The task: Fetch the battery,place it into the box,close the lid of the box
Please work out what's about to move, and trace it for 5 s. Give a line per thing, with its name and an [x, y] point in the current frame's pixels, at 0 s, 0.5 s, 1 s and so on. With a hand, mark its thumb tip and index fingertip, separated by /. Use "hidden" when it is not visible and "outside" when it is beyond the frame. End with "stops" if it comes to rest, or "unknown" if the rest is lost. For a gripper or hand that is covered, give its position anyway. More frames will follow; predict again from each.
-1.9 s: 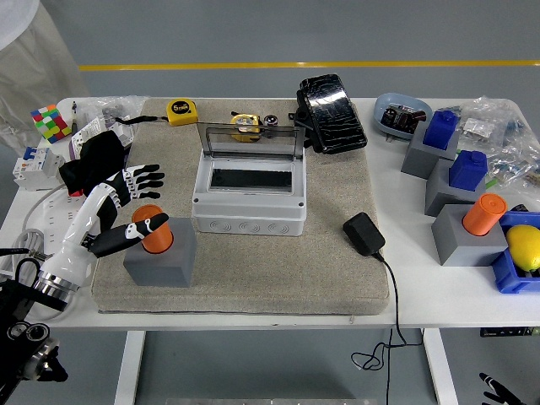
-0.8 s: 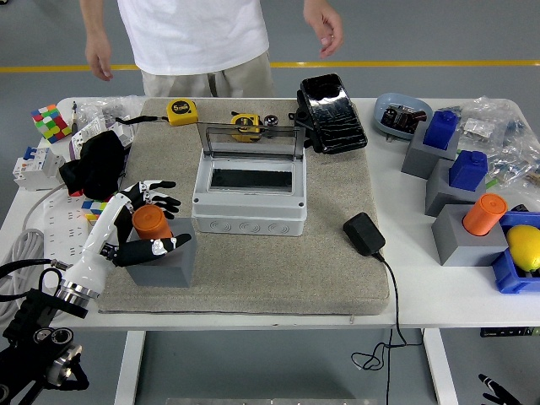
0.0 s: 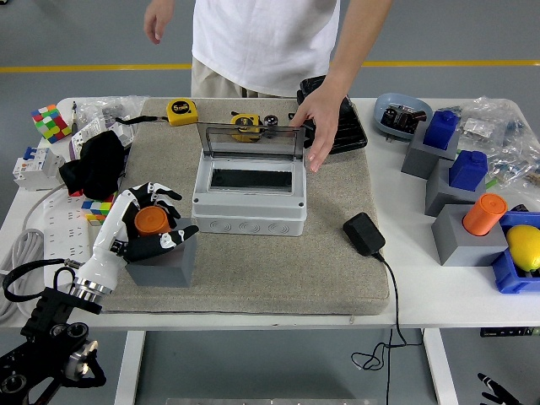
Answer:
orange cylindrical battery: [154, 229] [154, 230] [160, 225] [189, 185] [243, 175] [261, 175] [266, 168] [264, 174] [266, 180] hidden [275, 183]
left robot hand: [197, 228]/[181, 198] [193, 219]/[174, 213] [202, 211]/[182, 210] [236, 189]/[214, 171] [284, 193]/[275, 166] [296, 195]/[293, 169] [298, 185]/[296, 165] [297, 187]/[300, 168] [304, 195]/[313, 151] [323, 184]/[332, 118] [319, 148]/[319, 89]
human hand on the left: [159, 39]/[157, 44] [158, 46]/[156, 51] [171, 54]/[168, 58] [176, 57]/[172, 61] [176, 58]/[172, 63] [178, 60]/[175, 65] [181, 59]/[178, 64] [183, 60]/[179, 65] stops
human hand on the right: [291, 126]/[310, 162] [293, 139]/[295, 161] [293, 140]/[300, 163] [300, 135]/[313, 158] [302, 140]/[308, 171] [303, 138]/[306, 171] [302, 138]/[306, 166] stops

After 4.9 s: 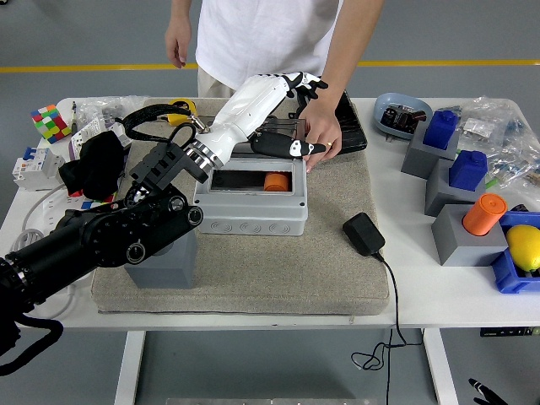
tinted transparent box lid: [252, 138] [252, 138] [251, 142] [251, 162] [251, 177] stops
left robot hand: [325, 148]/[327, 86] [293, 149]/[284, 99] [282, 161]/[276, 117] [278, 192]/[270, 149] [265, 200]/[256, 162] [201, 142]/[188, 107] [149, 124]/[133, 99] [104, 108]/[84, 90] [87, 100]/[65, 82] [81, 101]/[58, 83] [77, 98]/[54, 80]
right robot hand: [470, 380]/[474, 399] [472, 380]/[476, 399] [474, 378]/[478, 397] [476, 377]/[480, 396] [477, 376]/[481, 395] [478, 375]/[482, 393] [478, 374]/[482, 392] [479, 372]/[483, 390] [480, 367]/[484, 385] stops
human hand on the left: [184, 62]/[180, 68] [185, 63]/[181, 69] [184, 63]/[181, 69] [185, 62]/[181, 68] [188, 52]/[185, 57] outside outside outside outside outside outside
human hand on the right: [301, 138]/[305, 164] [293, 141]/[305, 160] [290, 143]/[305, 160] [285, 146]/[303, 160] [284, 147]/[302, 160] [281, 111]/[293, 123] outside outside outside outside outside

